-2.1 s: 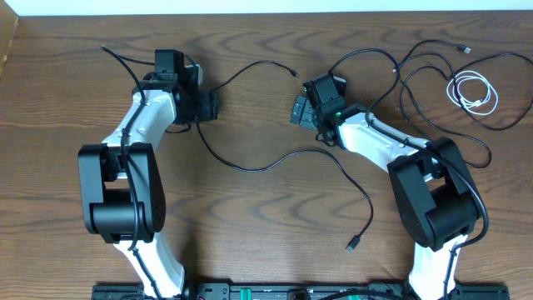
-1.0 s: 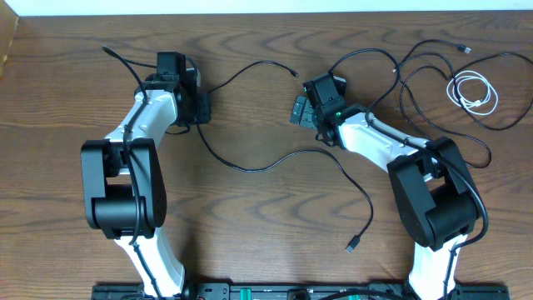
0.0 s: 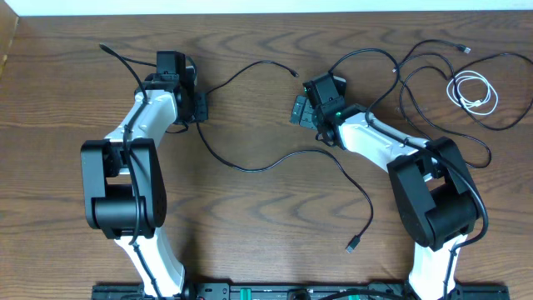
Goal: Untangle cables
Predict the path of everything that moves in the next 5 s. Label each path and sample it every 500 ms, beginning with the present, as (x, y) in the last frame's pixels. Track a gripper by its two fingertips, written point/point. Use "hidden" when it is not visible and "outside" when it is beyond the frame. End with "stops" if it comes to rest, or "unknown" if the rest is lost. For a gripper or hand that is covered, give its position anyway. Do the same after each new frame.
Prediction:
black USB cable: (280, 150) (280, 150) (280, 150) (280, 150) (280, 148) (279, 145) (279, 144) (280, 139) (281, 129) (282, 120) (283, 113)
robot's left gripper: (192, 113)/(200, 112) (196, 114)/(205, 114) (200, 114)/(201, 114) (200, 114)/(201, 114) (200, 114)/(201, 114) (200, 114)/(201, 114) (200, 114)/(201, 114) (194, 114)/(207, 113) (206, 116)/(207, 116) (234, 114)/(235, 114) (231, 112)/(232, 112)
robot's right gripper: (298, 109)/(331, 119) (298, 109)/(330, 119) (273, 103)/(307, 98) (274, 150)/(294, 151) (288, 163)/(322, 176) (307, 145)/(310, 146) (284, 142)/(315, 158) (289, 138)/(316, 153) (295, 134)/(295, 134) (291, 123)/(291, 123) (274, 115)/(274, 115)

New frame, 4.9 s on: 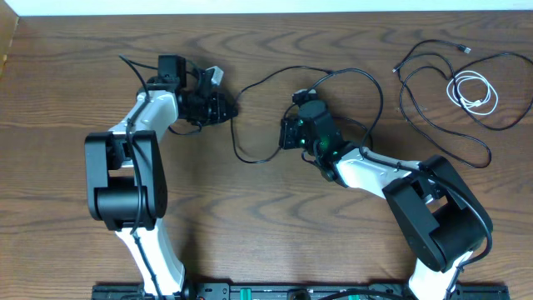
black USB cable: (283, 113) (281, 112) (280, 113) (278, 116) (298, 122) (301, 127) (304, 132) (299, 127) (298, 127) (304, 127) (306, 127)
robot's left gripper: (235, 112)/(236, 112) (235, 112)/(236, 112) (234, 112)/(235, 112) (229, 118)/(230, 117) (257, 129)/(258, 129) (265, 142)/(266, 142) (269, 141)/(270, 141) (267, 140)/(268, 141) (267, 140)/(268, 140) (275, 141)/(276, 142) (275, 141)/(276, 142)
robot's right gripper: (280, 120)/(280, 120) (270, 106)/(270, 106) (270, 124)/(275, 123) (272, 126)/(282, 126) (289, 114)/(304, 117) (289, 114)/(305, 118) (301, 118)/(302, 119) (286, 116)/(311, 131) (285, 120)/(303, 134) (290, 118)/(304, 127) (297, 121)/(303, 125)

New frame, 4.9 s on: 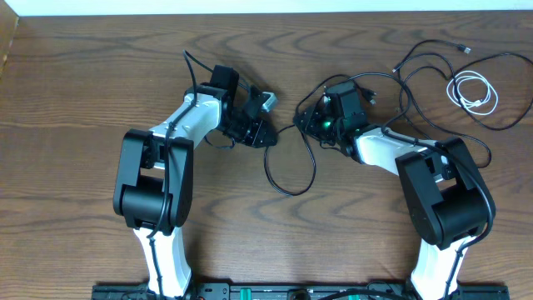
robot's left gripper: (275, 141)/(276, 142) (275, 140)/(276, 141) (276, 140)/(276, 140) (276, 140)/(277, 140) (284, 142)/(285, 142) (284, 142)/(284, 142) (282, 140)/(283, 141) (274, 140)/(275, 141) (280, 140)/(281, 141) (284, 141)/(285, 141) (286, 143)/(290, 145)
robot's right gripper: (295, 120)/(304, 125) (296, 120)/(304, 125) (288, 115)/(299, 128) (293, 117)/(299, 126) (297, 110)/(303, 120) (295, 106)/(298, 111) (293, 108)/(295, 112) (293, 102)/(293, 103) (294, 102)/(294, 103) (293, 103)/(294, 104) (294, 109)/(294, 109)

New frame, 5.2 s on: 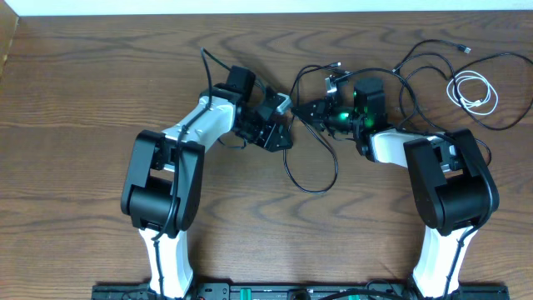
black USB cable: (311, 124) (309, 128) (297, 134) (287, 138) (285, 142) (284, 144) (281, 145) (281, 145) (281, 145) (284, 148) (291, 157)
robot's left gripper: (281, 139)/(291, 145) (265, 122)/(273, 123) (266, 117)/(274, 119) (269, 118)/(271, 118) (270, 117)/(271, 117) (271, 117)/(271, 117) (271, 117)/(271, 117) (271, 117)/(271, 117) (271, 117)/(272, 117) (267, 115)/(274, 116) (256, 108)/(268, 110)
robot's right gripper: (293, 110)/(293, 110) (292, 117)/(292, 117) (276, 126)/(276, 126) (266, 136)/(266, 136) (263, 139)/(265, 138) (259, 143)/(260, 142) (258, 142)/(259, 141) (258, 136)/(261, 135) (254, 134)/(257, 133) (256, 131)/(256, 131) (270, 146)/(270, 146)

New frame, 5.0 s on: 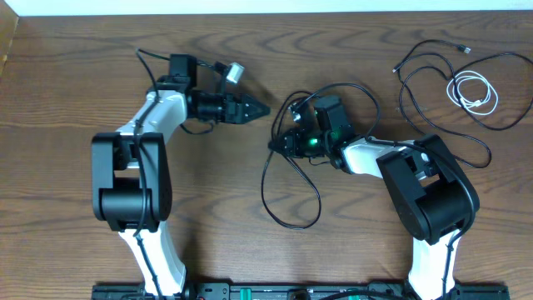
black USB cable: (291, 157) (301, 145) (318, 121) (358, 108) (402, 112) (426, 115) (419, 115) (412, 116) (407, 118) (406, 120) (405, 122)
robot's left gripper: (256, 108)/(268, 110) (233, 99)/(246, 99) (232, 99)/(245, 98) (232, 99)/(245, 98) (229, 101)/(244, 99) (235, 102)/(252, 102) (238, 103)/(256, 103) stops
robot's right gripper: (270, 146)/(270, 146) (277, 136)/(277, 136) (292, 113)/(292, 113) (344, 90)/(344, 90) (395, 94)/(395, 94) (400, 101)/(400, 101) (394, 104)/(394, 104) (382, 109)/(382, 109) (364, 107)/(392, 106) (351, 87)/(385, 85) (340, 116)/(374, 111)

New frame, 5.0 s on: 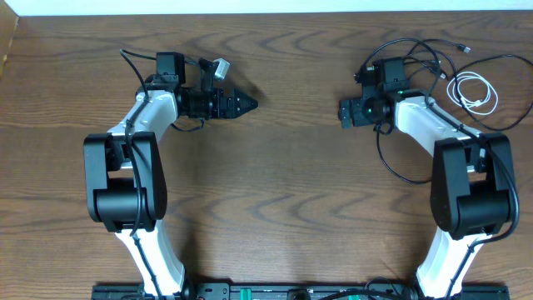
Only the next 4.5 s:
black USB cable: (405, 122) (425, 122) (446, 124) (452, 125) stops
long looped black cable: (459, 98) (463, 98) (472, 95) stops
robot's left gripper: (239, 103)/(257, 104) (238, 103)/(256, 104) (239, 103)/(257, 104) (238, 103)/(257, 104) (233, 106)/(253, 106) (208, 117)/(237, 115) (179, 125)/(213, 123) (176, 130)/(210, 128) stops
robot's right gripper: (340, 116)/(374, 111) (365, 125)/(401, 120) (386, 122)/(423, 123) (344, 121)/(377, 116) (332, 125)/(366, 116) (332, 119)/(366, 111) stops

